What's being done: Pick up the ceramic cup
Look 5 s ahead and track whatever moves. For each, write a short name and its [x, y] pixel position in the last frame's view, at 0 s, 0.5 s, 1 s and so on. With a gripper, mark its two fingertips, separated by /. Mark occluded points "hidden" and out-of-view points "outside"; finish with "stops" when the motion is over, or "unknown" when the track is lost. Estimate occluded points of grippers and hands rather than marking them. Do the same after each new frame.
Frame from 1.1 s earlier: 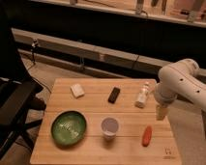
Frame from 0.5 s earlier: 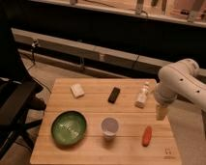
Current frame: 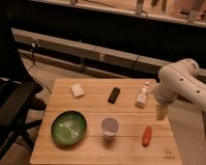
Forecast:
robot's right gripper: [159, 119]/[153, 96] [159, 119]/[153, 96] [159, 119]/[153, 96] [157, 119]/[148, 96] [155, 119]/[143, 97] [154, 119]/[140, 97] [151, 119]/[135, 99] [147, 119]/[128, 101] [146, 119]/[125, 102] [142, 120]/[121, 105] [139, 120]/[118, 106]

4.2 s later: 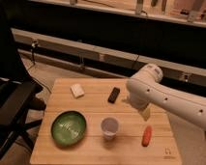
robot's right gripper: [144, 119]/[123, 103] [141, 120]/[119, 105] [138, 120]/[116, 107] [136, 121]/[113, 108] [133, 121]/[111, 110] [132, 122]/[110, 111] [131, 123]/[109, 112] [131, 124]/[109, 114] [132, 126]/[109, 116] stops

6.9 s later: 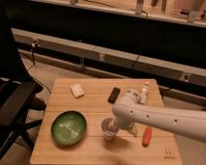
translucent purple cup: [110, 129] [111, 128] [112, 126] [113, 124] [113, 122] [112, 120] [113, 119] [113, 116] [113, 115] [113, 113] [114, 112]
robot's right gripper: [133, 137]/[110, 129] [131, 134]/[111, 128] [124, 131]/[117, 129] [124, 127]/[118, 125] [123, 125]/[118, 123] [123, 122]/[118, 121] [124, 121]/[118, 119] [124, 119]/[119, 118] [124, 118]/[119, 116] [125, 116]/[119, 115] [125, 115]/[120, 113]

